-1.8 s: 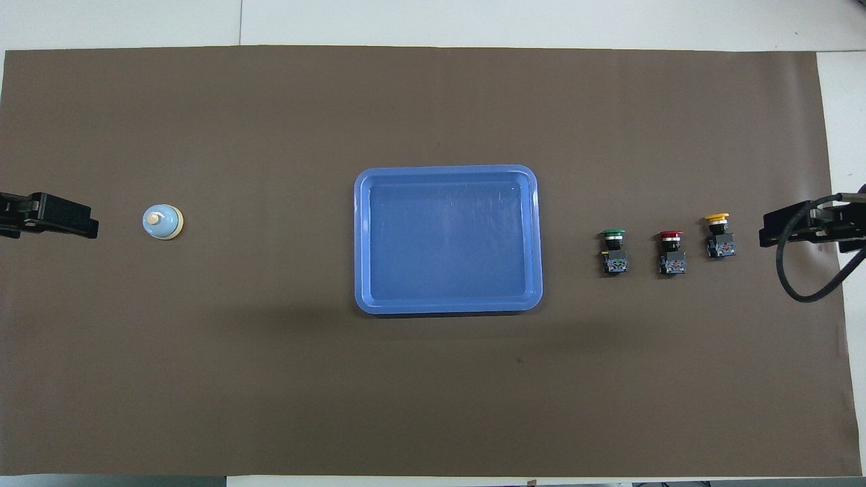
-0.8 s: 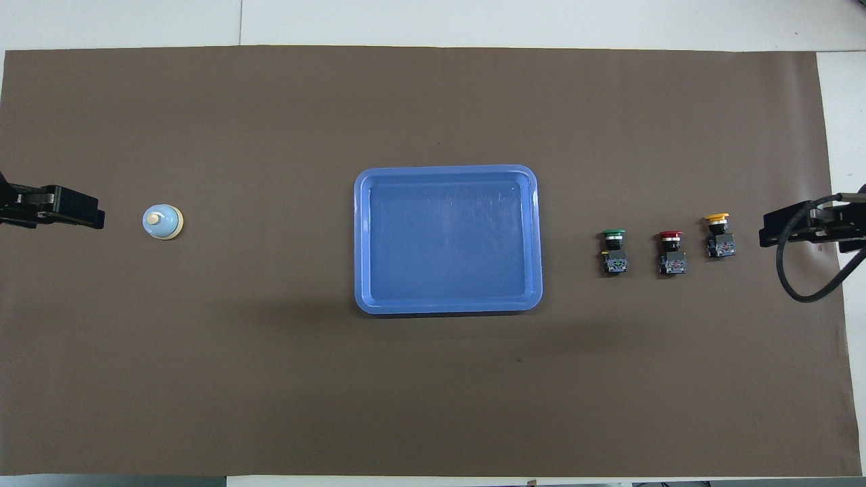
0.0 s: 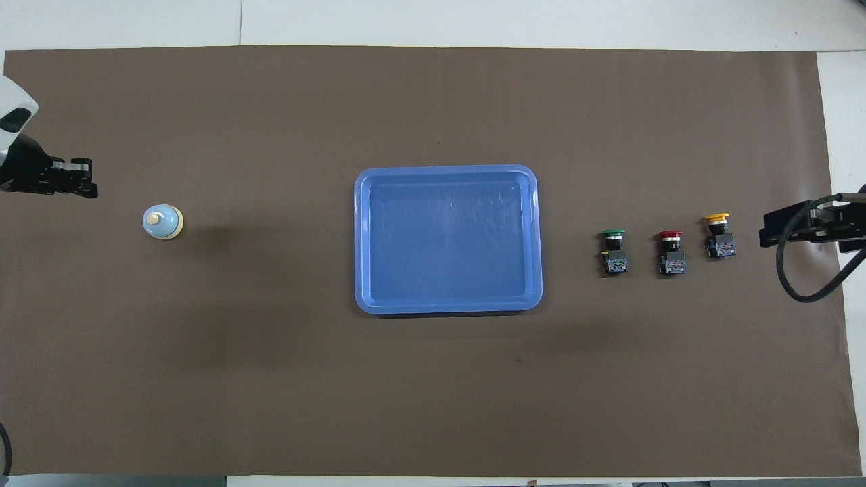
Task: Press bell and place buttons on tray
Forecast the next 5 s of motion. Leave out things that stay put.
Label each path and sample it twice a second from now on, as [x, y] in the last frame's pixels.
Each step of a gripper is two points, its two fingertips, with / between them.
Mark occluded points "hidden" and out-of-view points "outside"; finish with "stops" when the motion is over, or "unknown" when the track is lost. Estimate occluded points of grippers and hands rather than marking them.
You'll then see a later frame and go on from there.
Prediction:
robot's left gripper: [86, 192]/[85, 192] [137, 209]/[137, 209] [151, 222]/[150, 222] [149, 220]/[148, 220] [139, 201]/[114, 202] [124, 221]/[58, 220] [128, 227]/[61, 225] [118, 223]/[47, 223] stops
robot's right gripper: [842, 242]/[766, 237] [842, 242]/[766, 237] [842, 242]/[766, 237] [842, 242]/[766, 238] [842, 242]/[766, 238] [842, 242]/[766, 238] [842, 242]/[766, 238] [842, 246]/[766, 241] [855, 252]/[779, 245] outside outside/[836, 228]

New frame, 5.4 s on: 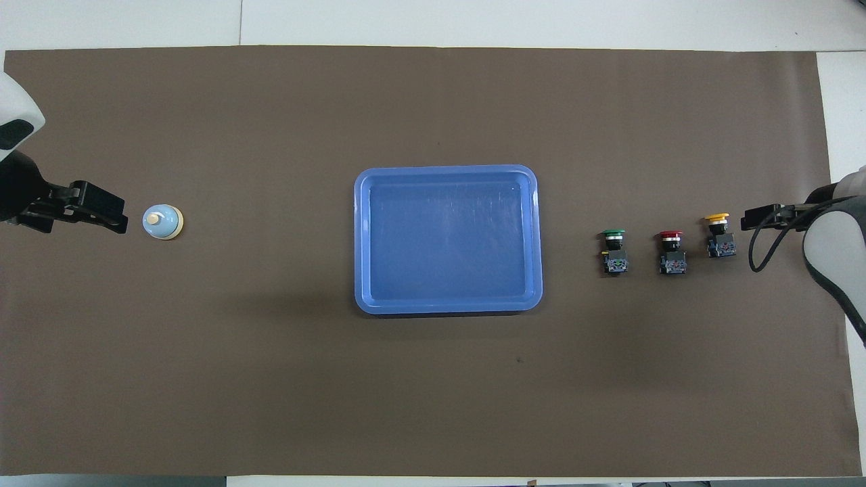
yellow push button: [720, 237] [720, 237] [720, 237] [718, 237] [719, 232] [722, 202] [632, 186] [510, 202] hidden [486, 231] [486, 231]
robot's right gripper: [803, 221]/[751, 220] [777, 226]/[727, 231] [759, 233]/[711, 238] [743, 235]/[703, 240] [731, 238]/[712, 240] [740, 208]/[719, 209] [611, 187]/[590, 185] [512, 208]/[492, 205] [504, 229]/[485, 226] [508, 236]/[474, 229] [659, 197]/[606, 189]

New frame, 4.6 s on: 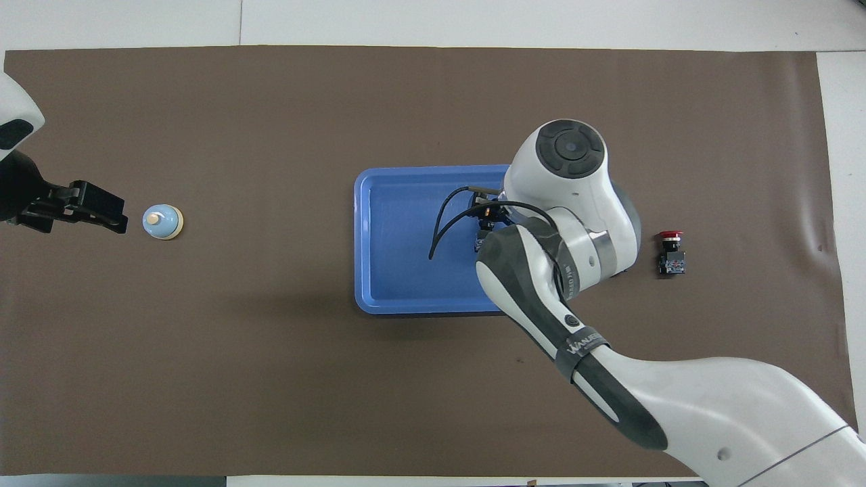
red push button: [671, 253] [671, 253] [671, 253] [671, 253] [671, 253] [667, 237] [631, 197] hidden hidden hidden hidden
robot's right gripper: [525, 230]/[483, 221] [687, 202]/[634, 194] [689, 231]/[640, 227] [705, 247]/[656, 245] [695, 256]/[649, 255] [682, 251]/[662, 250] [649, 202]/[625, 201] [513, 206]/[490, 203] [463, 215]/[442, 211] [461, 229]/[441, 226] [473, 236]/[433, 228]

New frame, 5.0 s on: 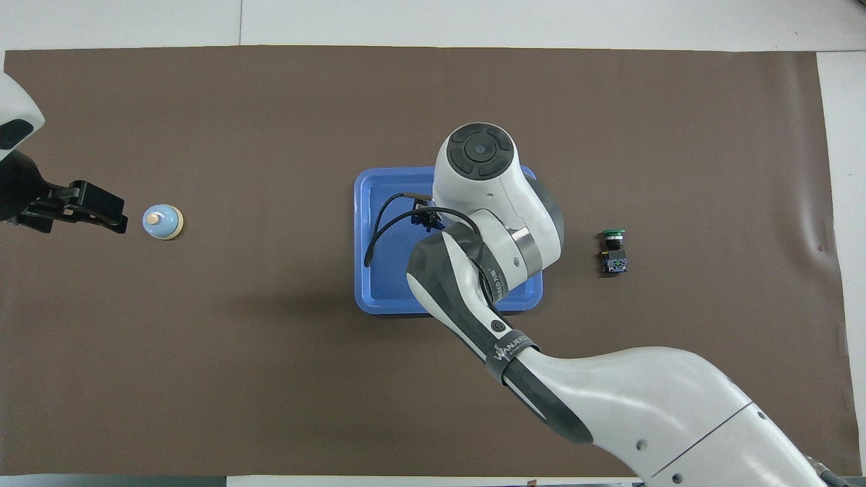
green push button: [614, 252] [614, 252] hidden hidden [614, 252] [614, 252] [580, 232] [547, 212] hidden hidden hidden
robot's right gripper: [474, 236]/[433, 228] [562, 206]/[509, 195] [615, 228]/[565, 223] [639, 246]/[592, 250] [639, 256]/[593, 259] [626, 258]/[600, 257] [599, 231]/[577, 228] [489, 215]/[466, 209] [412, 230]/[391, 224] [425, 244]/[388, 235] [489, 217]/[437, 207]

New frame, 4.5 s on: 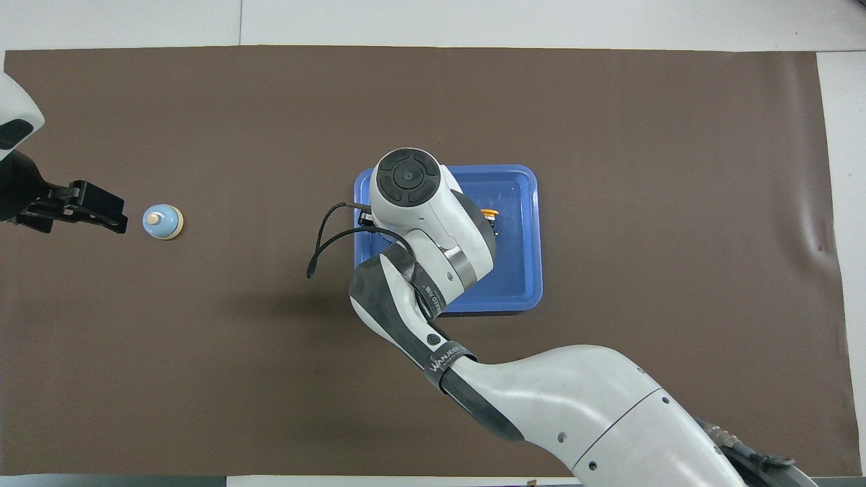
robot's left gripper: [118, 225]/[48, 225] [118, 225]/[48, 225] [118, 225]/[48, 225] [118, 225]/[48, 225] [118, 225]/[48, 225] [118, 225]/[48, 225] [118, 226]/[48, 226] [96, 213]/[59, 216] [78, 214]/[78, 215] [130, 220]/[129, 220] [147, 226]/[146, 226]
robot's right gripper: [424, 244]/[388, 236] [483, 220]/[431, 209] [634, 193]/[572, 188] [749, 219]/[681, 216] [821, 226]/[752, 224] [826, 234]/[756, 230] stops

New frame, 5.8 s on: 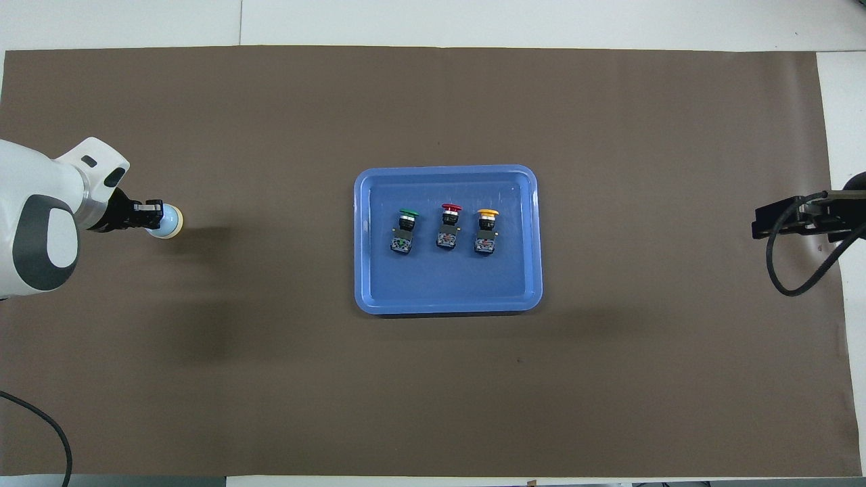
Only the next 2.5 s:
robot's left gripper: [153, 223]/[153, 223] [147, 212]/[126, 215] [144, 229]/[84, 235] [129, 246]/[64, 252] [137, 244]/[71, 248] [131, 236]/[64, 240]

